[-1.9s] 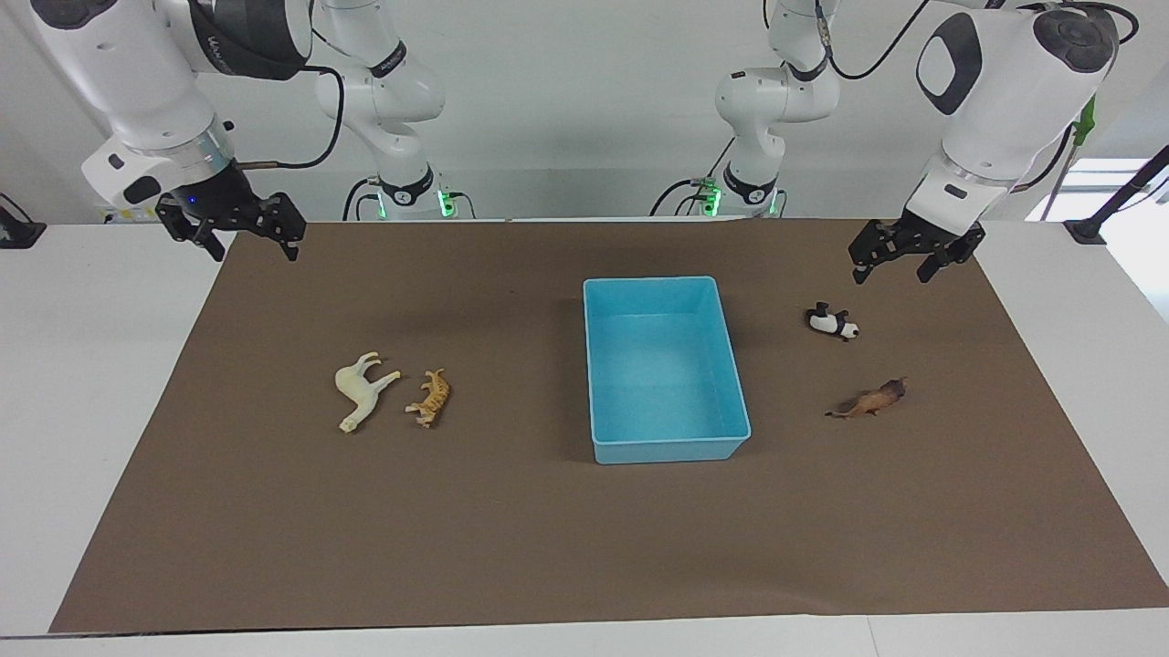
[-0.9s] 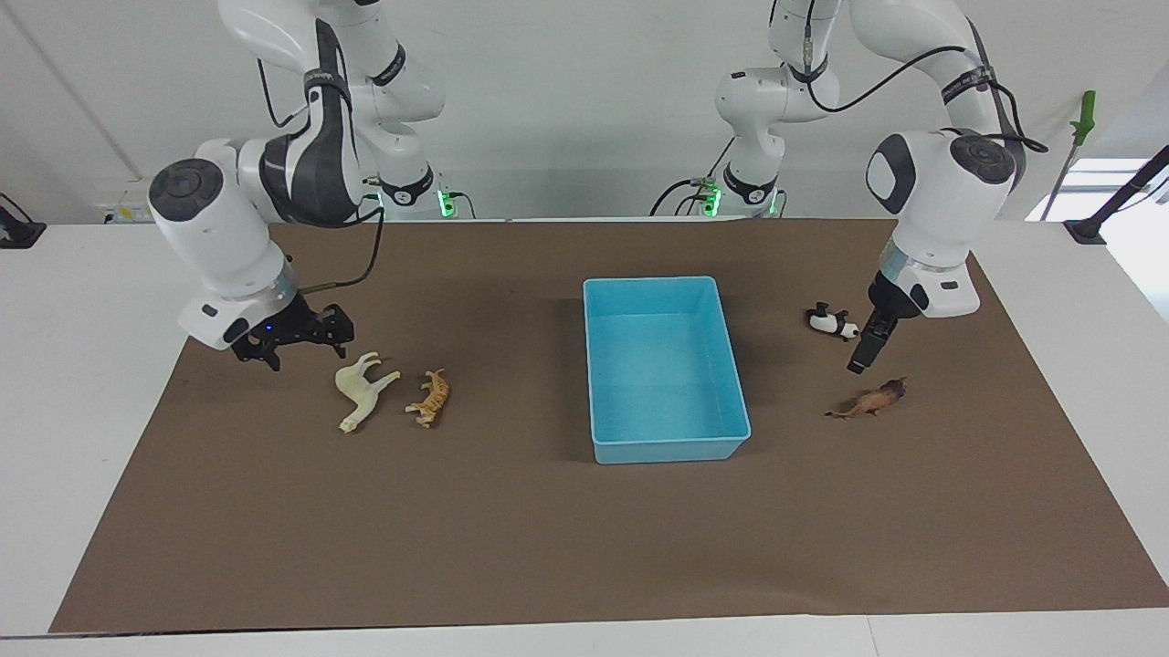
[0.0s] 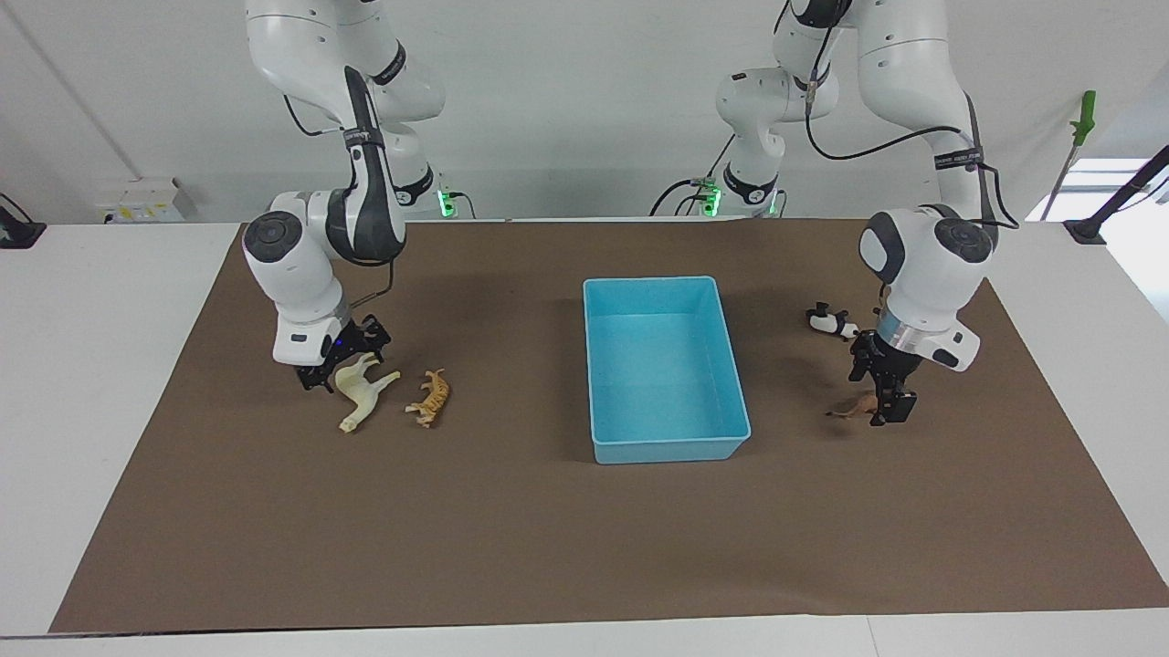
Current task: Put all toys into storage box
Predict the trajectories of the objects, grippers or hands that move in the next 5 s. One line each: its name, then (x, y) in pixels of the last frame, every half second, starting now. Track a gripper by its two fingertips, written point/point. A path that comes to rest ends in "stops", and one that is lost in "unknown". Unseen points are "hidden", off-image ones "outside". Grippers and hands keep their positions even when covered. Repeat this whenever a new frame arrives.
cream toy horse: (362, 389) (361, 390) (360, 390) (467, 363) (620, 348) (667, 343) stops
brown toy lion: (873, 400) (872, 401) (871, 403) (875, 402) (859, 393) (806, 373) (720, 362) (640, 361) stops
robot's left gripper: (879, 424)/(857, 383) (882, 428)/(860, 389) (872, 420)/(862, 402) (878, 419)/(870, 405) (865, 410)/(859, 395) (811, 391)/(808, 376) (705, 357)/(707, 343) (689, 338)/(701, 303) (820, 342)/(849, 314) (833, 348)/(863, 327) (847, 346)/(876, 325)
robot's right gripper: (331, 390)/(377, 362) (340, 393)/(380, 371) (341, 392)/(364, 380) (442, 363)/(469, 355) (620, 326)/(648, 322) (548, 340)/(605, 334) (413, 377)/(471, 377) (394, 370)/(439, 388) (404, 391)/(446, 410) (416, 399)/(448, 411) (427, 393)/(443, 399)

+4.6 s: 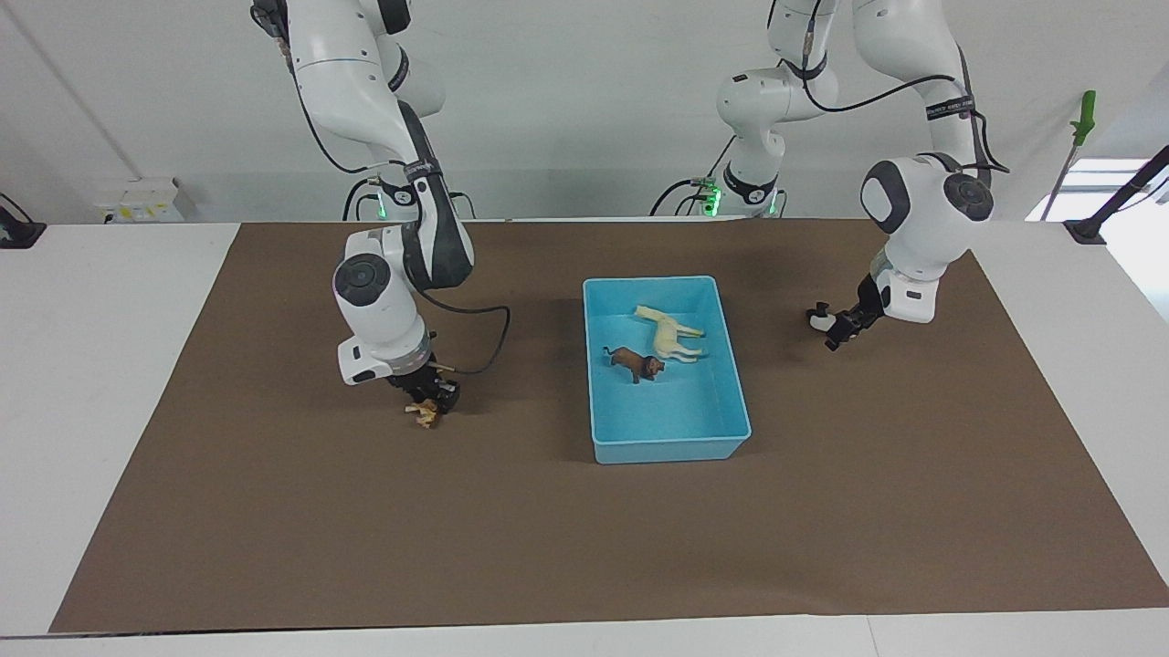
orange toy tiger: (431, 398) (439, 388) (553, 359) (634, 339) (647, 339) (647, 339) (637, 338) (623, 336) stops
brown toy lion: (636, 365) (636, 365) (636, 366) (636, 376) (636, 391) stops
toy panda: (831, 323) (831, 323) (831, 323) (830, 322) (826, 322) (778, 327) (701, 358) (690, 398) stops
robot's left gripper: (833, 348)/(863, 327) (846, 347)/(874, 326) (839, 348)/(867, 328) (841, 345)/(856, 334) (848, 347)/(859, 338) (810, 355)/(820, 341) (725, 362)/(739, 341) (787, 351)/(806, 316) (864, 281)/(906, 262) (867, 262)/(921, 251) (853, 281)/(909, 272)
robot's right gripper: (419, 400)/(446, 410) (436, 390)/(452, 395) (594, 326)/(612, 325) (548, 301)/(597, 301) (363, 298)/(427, 300) (270, 268)/(337, 272) (255, 272)/(319, 278) (255, 271)/(319, 277) (267, 272)/(330, 276) stops

